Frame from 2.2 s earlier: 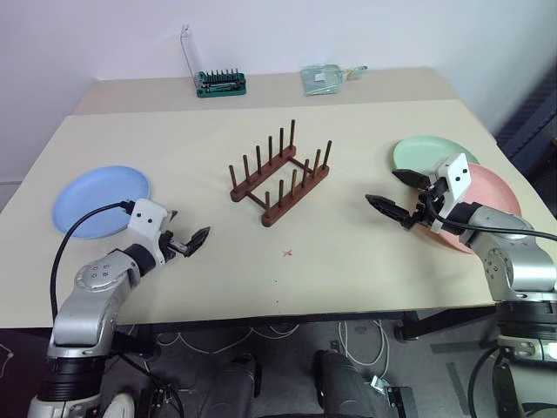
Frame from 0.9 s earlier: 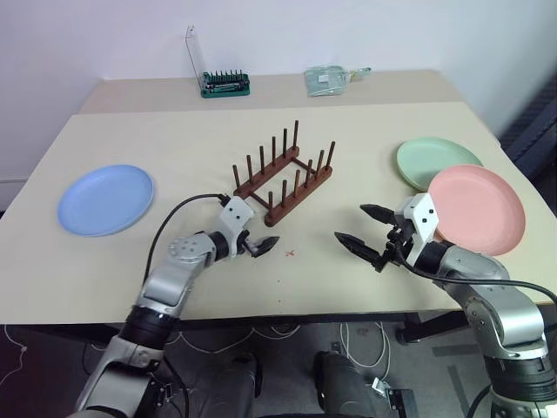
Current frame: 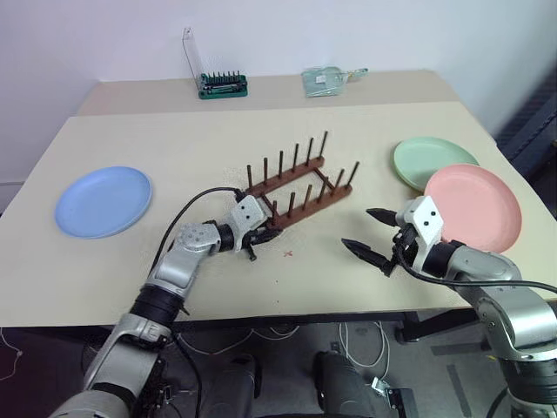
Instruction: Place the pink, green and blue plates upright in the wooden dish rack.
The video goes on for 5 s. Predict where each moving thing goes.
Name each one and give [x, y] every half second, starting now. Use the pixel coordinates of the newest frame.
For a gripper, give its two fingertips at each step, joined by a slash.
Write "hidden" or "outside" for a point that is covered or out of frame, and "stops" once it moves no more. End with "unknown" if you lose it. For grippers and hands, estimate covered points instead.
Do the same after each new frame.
wooden dish rack: [301, 185] [315, 196] [319, 200] [319, 200] [317, 194] [315, 181] stops
pink plate: [474, 209] [474, 209] [474, 209] [474, 209] [474, 209] [474, 209] [474, 209] [474, 209] [480, 208] [449, 157] [385, 86]
left gripper: [283, 230]/[270, 219] [285, 241]/[275, 217] [272, 245]/[265, 224] [267, 243]/[265, 241] [285, 235]/[282, 232] [277, 216]/[274, 214] [281, 226]/[279, 224] [309, 242]/[308, 239] [315, 244]/[314, 242] [312, 237]/[310, 235] [302, 227]/[300, 225]
right gripper: [341, 239]/[366, 210] [346, 243]/[370, 215] [353, 242]/[369, 225] [355, 236]/[358, 234] [348, 225]/[351, 222] [349, 213]/[352, 210] [378, 222]/[398, 204] [434, 238]/[444, 224] [450, 238]/[455, 230] [425, 191]/[433, 185] [376, 117]/[388, 111]

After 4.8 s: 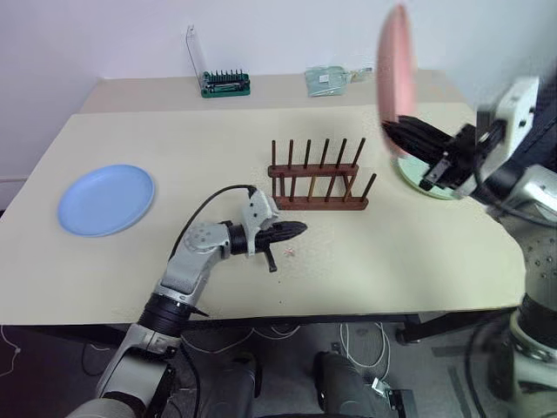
pink plate: [396, 81] [368, 92] [365, 113] [370, 135] [374, 151] [370, 150] [366, 150] [361, 150] [364, 150] [364, 150] [380, 151]
green plate: [438, 166] [438, 166] [438, 166] [438, 166] [439, 166] [447, 163] [454, 161] [502, 86] [357, 37] [332, 103] [327, 140]
left gripper: [307, 227]/[305, 225] [294, 227]/[292, 225] [292, 227]/[291, 224] [292, 228]/[291, 225] [293, 230]/[291, 227] [294, 230]/[292, 228] [295, 231]/[293, 228] [298, 232]/[297, 229] [259, 205]/[258, 202] [255, 211]/[253, 209] [260, 215]/[258, 213]
right gripper: [381, 125]/[398, 117] [368, 104]/[374, 102] [369, 115]/[374, 112] [384, 124]/[390, 122] [419, 116]/[433, 113] [428, 149]/[436, 145] [437, 181]/[440, 177] [476, 133]/[479, 128] [352, 54]/[366, 51] [327, 106]/[335, 104] [324, 126]/[335, 123]

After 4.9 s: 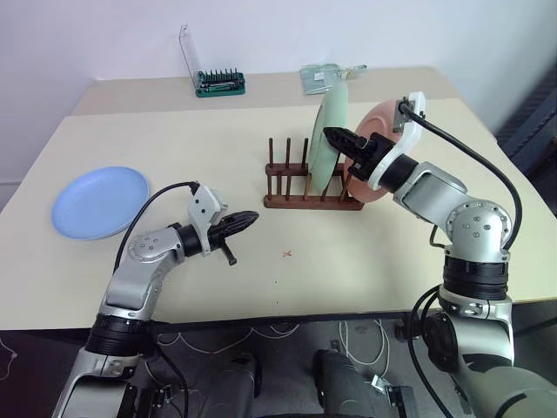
green plate: [327, 138] [325, 148] [317, 148] [324, 149] [324, 149] [320, 148] [321, 149] [316, 148] stops
blue plate: [104, 201] [104, 201] [92, 205] [104, 200] [117, 199] [180, 104] [234, 88] [227, 80] [220, 71] [223, 65] [261, 92]
left gripper: [259, 215]/[258, 212] [262, 216]/[260, 213] [73, 186]/[70, 169] [71, 224]/[70, 213] [86, 226]/[84, 221] [136, 119]/[132, 112] [185, 93]/[181, 86] [118, 95]/[111, 83] [50, 96]/[40, 79] [166, 164]/[147, 155] [221, 201]/[202, 191]
right gripper: [323, 130]/[330, 128] [328, 112]/[358, 104] [251, 180]/[264, 132] [243, 186]/[255, 138] [253, 189]/[265, 144] [245, 178]/[252, 126] [240, 158]/[238, 109] [230, 145]/[231, 116] [220, 133]/[223, 123] [213, 98]/[220, 95] [247, 96]/[256, 96]

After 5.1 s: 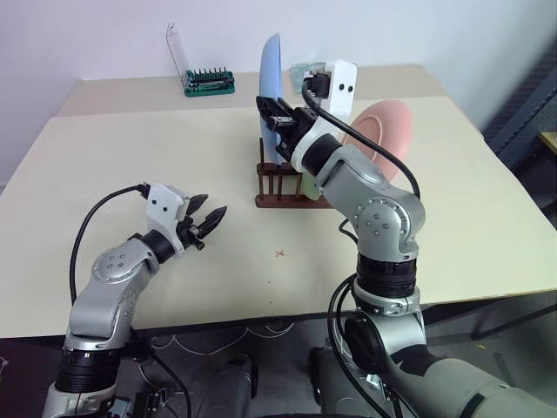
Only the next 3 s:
blue plate: [271, 99] [264, 108] [266, 121] [269, 133] [272, 146] [273, 147] [277, 147]
left gripper: [227, 206]/[208, 195] [234, 216]/[217, 203] [238, 218]/[221, 204] [242, 220]/[225, 206] [266, 226]/[250, 210] [279, 231]/[264, 214] [279, 235]/[265, 218]
right gripper: [256, 98]/[265, 98] [250, 103]/[259, 102] [244, 92]/[269, 81] [238, 82]/[279, 60] [286, 91]/[306, 79] [418, 138]/[425, 132] [404, 149]/[408, 144]

